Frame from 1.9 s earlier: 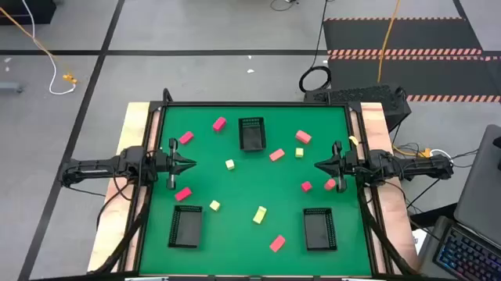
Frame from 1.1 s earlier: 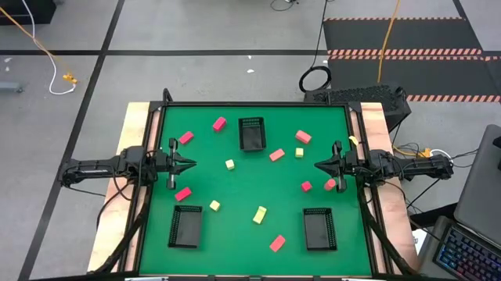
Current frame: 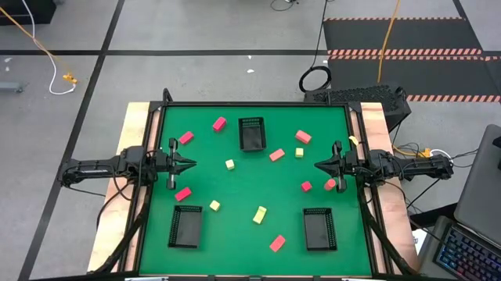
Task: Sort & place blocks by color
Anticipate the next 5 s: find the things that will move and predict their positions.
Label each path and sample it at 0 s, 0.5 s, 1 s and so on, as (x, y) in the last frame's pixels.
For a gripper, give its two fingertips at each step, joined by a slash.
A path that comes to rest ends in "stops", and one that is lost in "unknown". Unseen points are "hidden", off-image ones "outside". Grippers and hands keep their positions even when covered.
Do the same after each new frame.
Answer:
pink rectangular block: (186, 137) (186, 137) (186, 137) (186, 137) (186, 137) (186, 137) (186, 137) (186, 138) (186, 139) hidden (247, 124)
robot's left gripper: (197, 163)/(197, 165) (197, 163)/(197, 165) (196, 162)/(196, 164) (195, 155)/(195, 158) (199, 148)/(202, 160) (188, 131)/(198, 139) (179, 130)/(189, 137) (184, 137)/(192, 144) (188, 134)/(191, 138) (227, 125)/(230, 130) (248, 126)/(250, 130)

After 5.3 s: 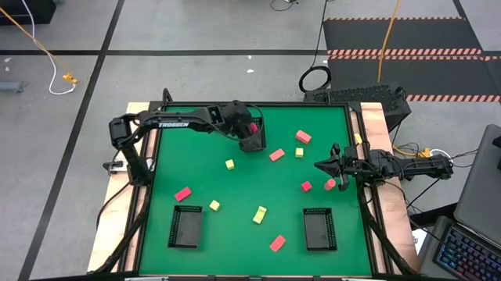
yellow cube: (299, 152) (299, 152) (299, 152) (299, 152) (299, 152) (299, 152) (299, 152) (298, 153) (301, 163) (309, 185) (311, 199)
robot's left gripper: (250, 128)/(252, 133) (250, 128)/(256, 139) (249, 123)/(255, 137) (241, 120)/(242, 139) (230, 129)/(231, 146) (227, 139)/(227, 155) stops
robot's right gripper: (314, 166)/(314, 166) (314, 166)/(314, 166) (314, 165)/(314, 165) (314, 157)/(317, 147) (302, 150)/(308, 139) (296, 156)/(300, 145) (298, 156)/(300, 146) (294, 155)/(295, 150) (298, 167)/(298, 161) (309, 194)/(308, 187) (316, 217)/(314, 211)

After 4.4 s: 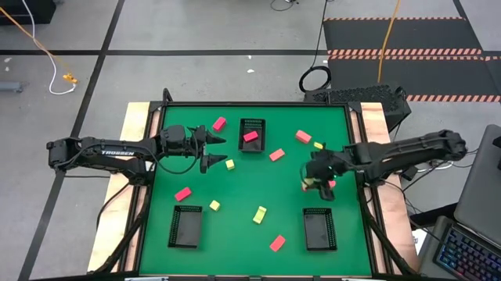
yellow cube: (308, 182) (311, 196) (313, 211) (315, 226) stops
salmon cylinder block: (330, 184) (330, 184) (330, 184) (330, 184) (330, 184) hidden hidden hidden hidden hidden (311, 172)
robot's left gripper: (226, 141)/(228, 157) (226, 140)/(228, 154) (225, 138)/(228, 151) (223, 146)/(229, 160) (215, 140)/(223, 153) (215, 140)/(223, 153) (217, 143)/(225, 157) (220, 145)/(228, 159) (221, 144)/(229, 158) (223, 143)/(231, 157) (234, 139)/(240, 157)
robot's right gripper: (306, 188)/(305, 182) (314, 214)/(312, 207) (315, 219)/(314, 208) (313, 218)/(313, 206) (305, 191)/(307, 180) (323, 186)/(328, 177) (330, 182)/(335, 173) (331, 183)/(336, 175) (332, 185)/(337, 177) (330, 184)/(332, 179) (310, 174)/(312, 169)

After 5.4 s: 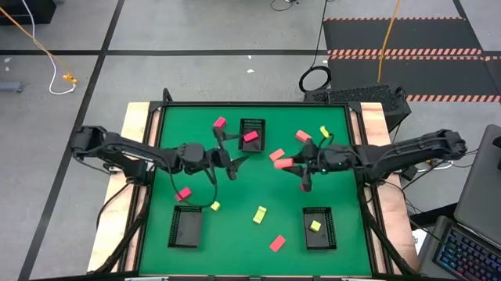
salmon cylinder block: (283, 163) (267, 159) (260, 159) (259, 160) (259, 160) (259, 162) (259, 163) (259, 161) (245, 158) (214, 176) (198, 196)
robot's left gripper: (246, 135)/(252, 155) (252, 145)/(256, 162) (256, 149)/(259, 166) (258, 155)/(262, 170) (259, 160)/(260, 166) (257, 156)/(260, 166) (257, 157)/(260, 166) (257, 158)/(259, 165) (244, 151)/(247, 157) (212, 174)/(215, 182) (202, 201)/(203, 209)
robot's right gripper: (282, 167)/(283, 162) (267, 163)/(266, 158) (259, 162)/(258, 158) (258, 163)/(258, 159) (259, 166)/(258, 162) (259, 167)/(258, 163) (259, 166)/(258, 162) (258, 166)/(258, 162) (259, 171)/(257, 159) (259, 166)/(258, 153) (259, 165)/(259, 152)

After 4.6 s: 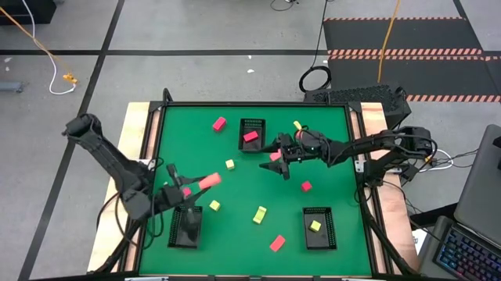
salmon cylinder block: (210, 181) (196, 199) (184, 217) (187, 226) stops
pink rectangular block: (182, 194) (182, 194) (182, 194) (182, 194) hidden (182, 194) (183, 194) (185, 195) (186, 183) (236, 128) (253, 120)
robot's left gripper: (208, 178)/(211, 187) (197, 204)/(198, 210) (181, 213)/(183, 220) (185, 195)/(191, 211) (176, 177)/(185, 188) (183, 179)/(189, 190) (185, 183)/(190, 194) (183, 184)/(188, 194) (193, 179)/(194, 182) (238, 126)/(239, 128) (258, 118)/(260, 120)
robot's right gripper: (259, 164)/(258, 151) (260, 167)/(259, 155) (260, 166)/(259, 154) (261, 168)/(260, 156) (261, 164)/(260, 151) (262, 159)/(262, 146) (263, 160)/(263, 148) (263, 161)/(264, 148) (263, 160)/(263, 148) (267, 157)/(268, 145) (284, 144)/(289, 131)

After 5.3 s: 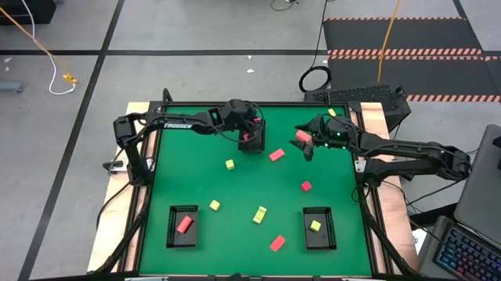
pink rectangular block: (254, 122) (254, 140) (253, 143) (253, 143) (253, 143) (253, 143) (253, 143) (253, 143) hidden hidden hidden
yellow cube: (229, 164) (229, 164) (229, 164) hidden hidden hidden hidden (259, 163) (266, 151) (270, 144) (270, 146)
robot's left gripper: (258, 118)/(260, 121) (255, 120)/(260, 127) (242, 142)/(245, 151) (230, 156)/(233, 164) (230, 158)/(233, 167) (229, 159)/(231, 167) (231, 164)/(234, 169) (258, 159)/(259, 164) (267, 144)/(269, 149) stops
robot's right gripper: (289, 140)/(295, 128) (290, 139)/(296, 127) (290, 140)/(296, 128) (290, 141)/(295, 129) (291, 141)/(296, 129) (291, 141)/(296, 129) (291, 141)/(296, 129) (288, 159)/(287, 142) (278, 161)/(280, 142) (271, 155)/(276, 137) (268, 148)/(274, 134)

